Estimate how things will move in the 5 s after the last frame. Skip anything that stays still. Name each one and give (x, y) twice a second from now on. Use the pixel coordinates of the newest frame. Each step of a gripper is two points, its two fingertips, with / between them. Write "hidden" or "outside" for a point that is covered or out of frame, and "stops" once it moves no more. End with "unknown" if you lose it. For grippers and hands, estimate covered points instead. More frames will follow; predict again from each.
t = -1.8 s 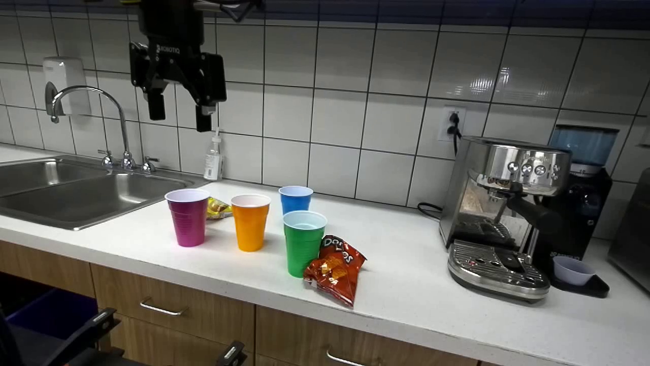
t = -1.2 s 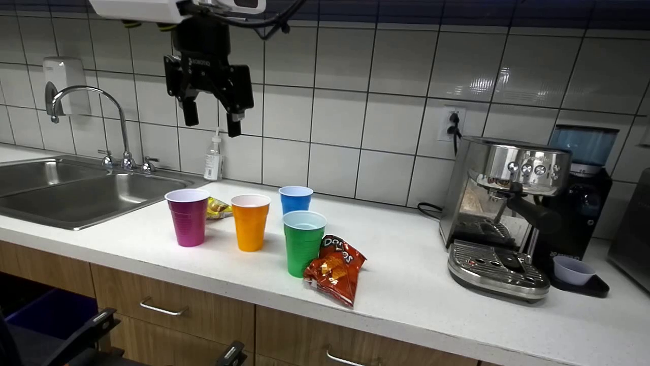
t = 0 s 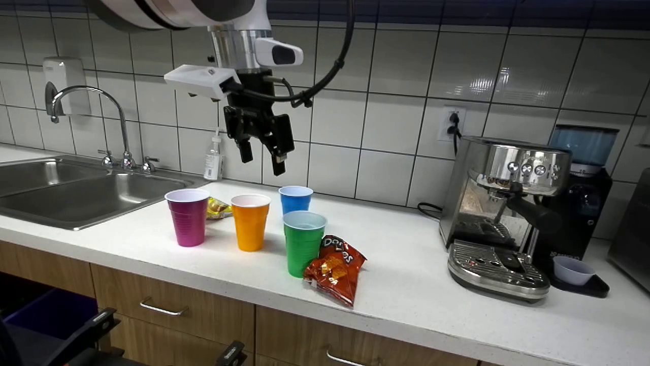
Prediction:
green plastic cup: (304, 243) (304, 243) (304, 243) (304, 243) (304, 243) (304, 243) (304, 243) (304, 243) (305, 242) (307, 228) (297, 205)
gripper: (279, 173)/(247, 162) (286, 184)/(259, 173) (295, 189)/(269, 179) (305, 200)/(280, 189) (307, 212)/(282, 201) (305, 219)/(281, 207) (304, 226)/(281, 214) (298, 231)/(287, 226) (296, 229)/(295, 228) (298, 216)/(297, 216) (291, 194)/(291, 194)

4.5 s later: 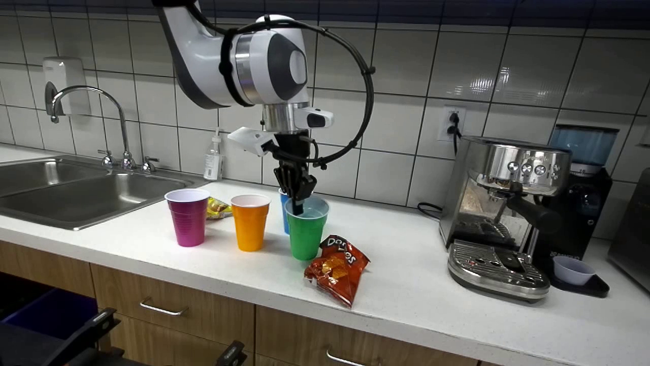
green plastic cup: (307, 227) (297, 204) (286, 181) (273, 162) (255, 159) (245, 162) (247, 168) (250, 177) (252, 180) (254, 181) (251, 187)
gripper: (298, 215)/(297, 214) (290, 192)/(290, 192) (275, 168)/(275, 168) (264, 149)/(263, 149) (245, 146)/(245, 146) (235, 150)/(235, 149) (236, 155)/(236, 154) (240, 165)/(239, 164) (241, 167)/(240, 167) (243, 169)/(243, 168) (242, 175)/(241, 175)

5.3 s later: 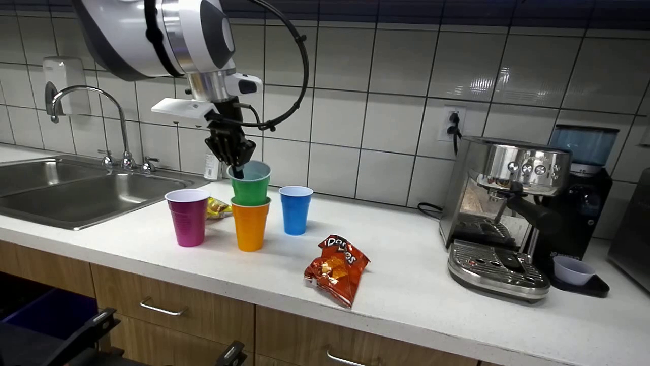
green plastic cup: (249, 190) (247, 194) (247, 201) (247, 207) (242, 206) (238, 212) stops
orange plastic cup: (250, 223) (249, 220) (248, 220) (246, 219) (240, 217) stops
gripper: (239, 179)/(238, 179) (236, 183)/(235, 183) (236, 191)/(235, 190) (238, 197)/(235, 196) (250, 193)/(230, 189) (254, 187)/(227, 183) (257, 184)/(230, 178) (266, 181)/(241, 175) (268, 181)/(243, 174) (271, 183)/(247, 176) (278, 180)/(255, 172)

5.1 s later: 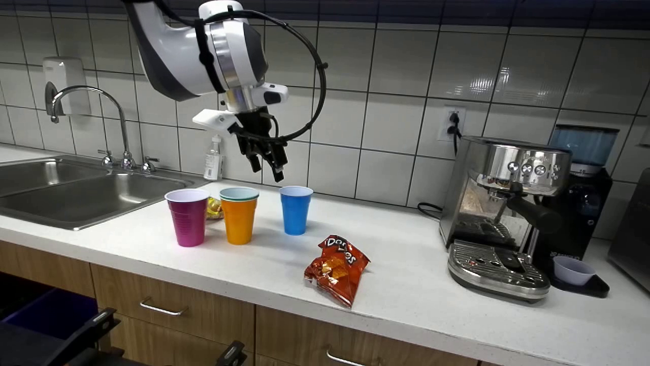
gripper: (279, 180)/(256, 172) (285, 181)/(264, 173) (289, 183)/(269, 175) (286, 185)/(268, 177) (291, 188)/(274, 181) (294, 191)/(277, 184) (295, 194)/(280, 188) (292, 196)/(285, 193) (292, 195)/(291, 194) stops

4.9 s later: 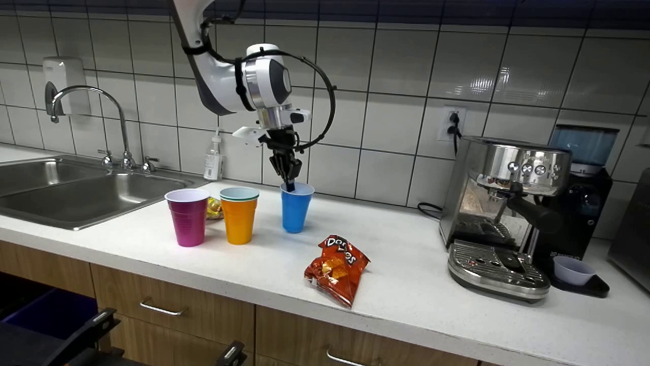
blue plastic cup: (296, 206) (295, 197) (294, 187) (289, 177) (279, 170) (273, 164) (265, 158) (256, 156) (250, 158) (246, 163) (244, 171)
gripper: (291, 191)/(290, 191) (290, 182)/(289, 182) (288, 172)/(287, 172) (282, 161)/(281, 161) (271, 155)/(270, 155) (264, 148)/(263, 148) (255, 142)/(253, 142) (245, 139)/(243, 138) (237, 143)/(235, 143) (234, 147)/(232, 147) (233, 154)/(231, 154)

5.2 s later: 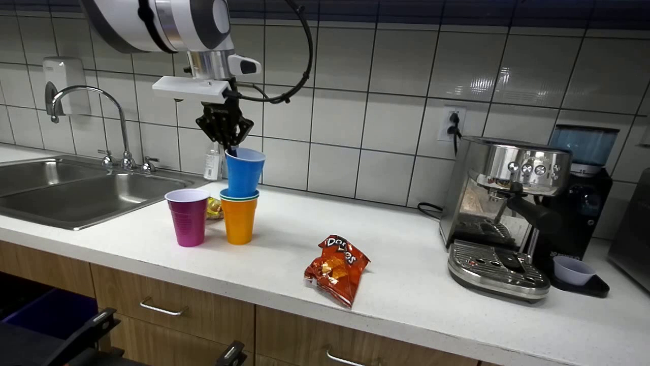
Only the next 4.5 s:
blue plastic cup: (244, 175) (240, 199) (238, 210) stops
gripper: (232, 158)/(231, 158) (238, 161)/(224, 160) (246, 156)/(215, 152) (241, 154)/(207, 150) (241, 155)/(208, 151) (240, 156)/(207, 152) (231, 155)/(195, 153) (209, 158)/(171, 157) (194, 169)/(154, 169) (193, 184)/(154, 184)

